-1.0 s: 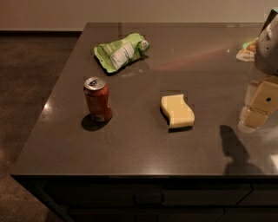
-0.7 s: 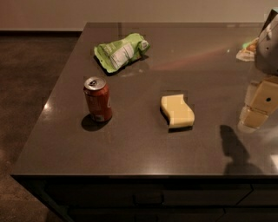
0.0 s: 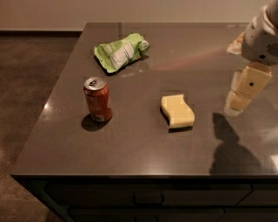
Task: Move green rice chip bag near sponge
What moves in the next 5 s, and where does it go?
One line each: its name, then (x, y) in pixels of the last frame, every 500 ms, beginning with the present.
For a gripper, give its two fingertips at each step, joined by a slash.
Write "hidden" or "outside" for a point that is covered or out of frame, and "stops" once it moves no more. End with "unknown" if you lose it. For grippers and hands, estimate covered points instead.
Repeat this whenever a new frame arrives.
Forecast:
robot gripper: (231, 113)/(228, 51) (204, 92)/(211, 42) (187, 77)/(200, 34) (175, 68)/(191, 31) (162, 60)/(180, 27) (147, 57)/(166, 26) (131, 54)/(150, 26) (121, 54)/(139, 28) (114, 56)/(132, 30) (118, 57)/(131, 34) (125, 55)/(131, 40)

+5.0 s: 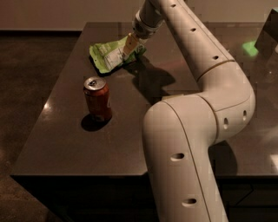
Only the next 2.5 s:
green rice chip bag: (116, 53) (114, 54) (122, 54) (134, 59) (150, 69) (159, 77)
robot gripper: (125, 55)/(131, 40) (134, 50)/(134, 45) (143, 49)/(144, 45) (155, 55)/(155, 50) (171, 65)/(171, 60) (182, 72)/(181, 67)

